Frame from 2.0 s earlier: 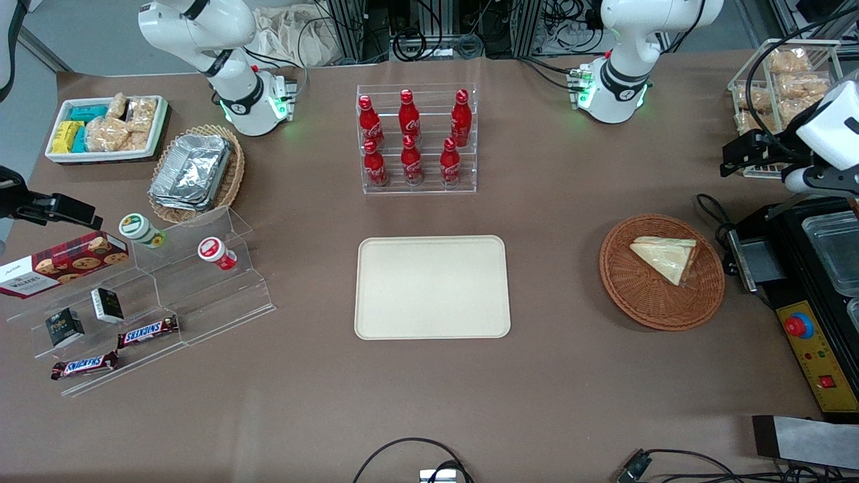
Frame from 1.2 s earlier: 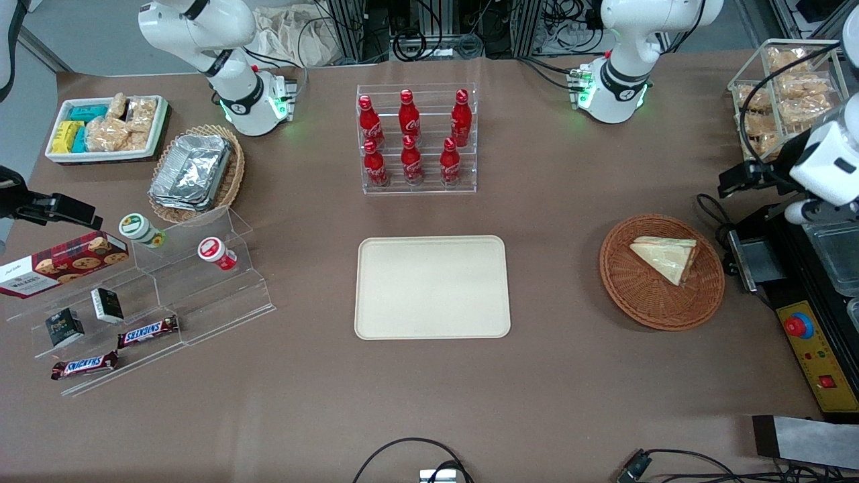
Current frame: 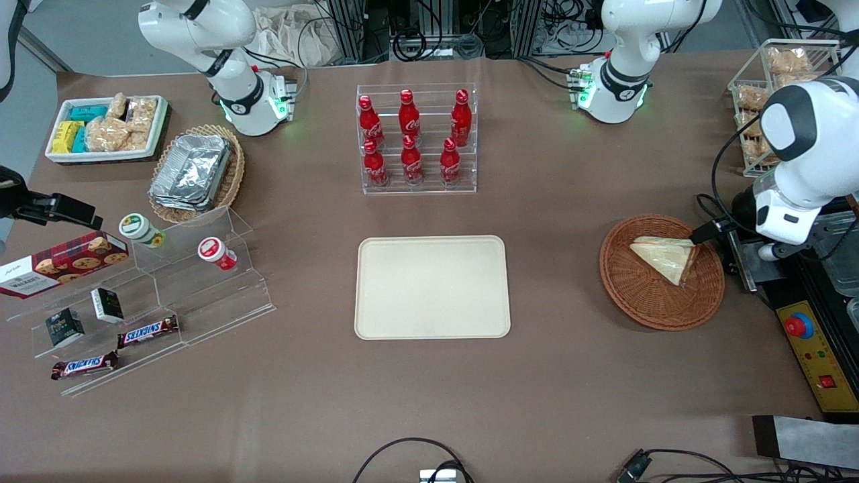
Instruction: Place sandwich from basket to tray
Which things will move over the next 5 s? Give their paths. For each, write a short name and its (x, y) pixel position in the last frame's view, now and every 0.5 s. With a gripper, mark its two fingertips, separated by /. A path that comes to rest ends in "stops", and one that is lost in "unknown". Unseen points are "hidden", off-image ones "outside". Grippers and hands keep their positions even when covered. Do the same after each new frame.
triangular sandwich: (667, 258) (667, 258) (667, 258) (667, 258) (667, 258) (671, 255) (678, 250) (685, 245) (657, 240) (602, 244) (558, 254)
gripper: (694, 240)/(727, 224) (680, 246)/(709, 230) (678, 250)/(704, 233) (677, 255)/(701, 238) (672, 260)/(695, 243) (670, 258)/(679, 252) (674, 258)/(680, 254) (692, 243)/(698, 243) (672, 236)/(680, 237) (596, 233)/(604, 234) (560, 247)/(567, 248)

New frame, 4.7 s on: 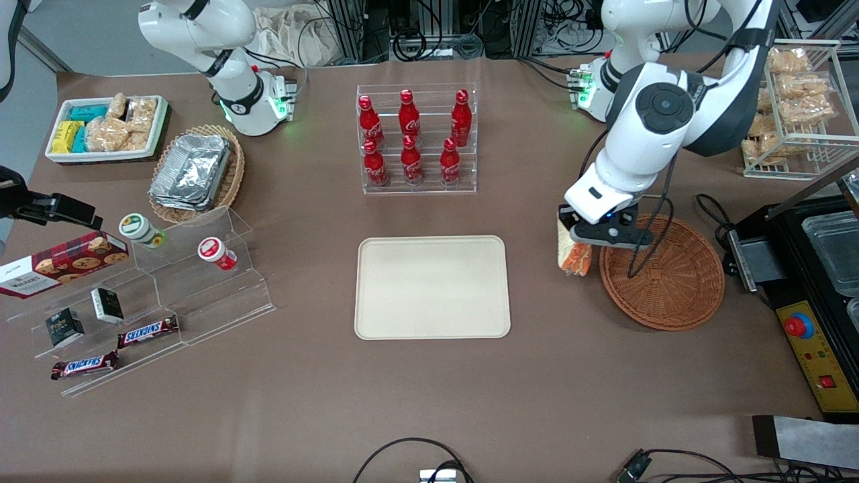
triangular sandwich: (576, 247) (542, 260) (512, 269) (485, 277) (482, 278) (479, 279) (477, 280) (469, 277) (468, 277) (468, 278) hidden
gripper: (577, 239)/(585, 240) (545, 253)/(552, 254) (508, 264)/(515, 265) (484, 272)/(491, 273) (480, 278)/(487, 278) (481, 278)/(487, 279) (477, 283)/(483, 283) (467, 277)/(473, 277) (467, 277)/(474, 278) (459, 278)/(484, 280) (456, 289)/(493, 290)

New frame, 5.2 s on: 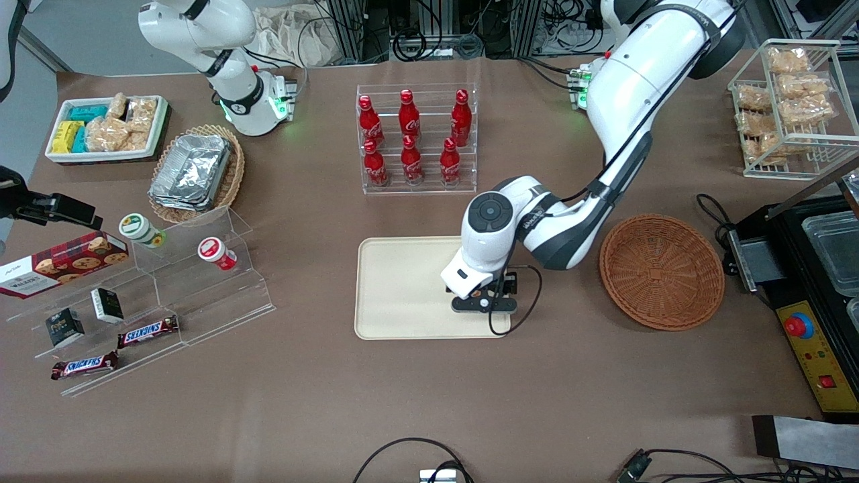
gripper: (461, 296)/(499, 297) (507, 324)/(551, 317) (549, 343)/(594, 330) (605, 346)/(652, 331) (669, 324)/(722, 314) (713, 288)/(771, 284) (765, 240)/(828, 242) (770, 208)/(835, 212) (751, 191)/(817, 197) stops

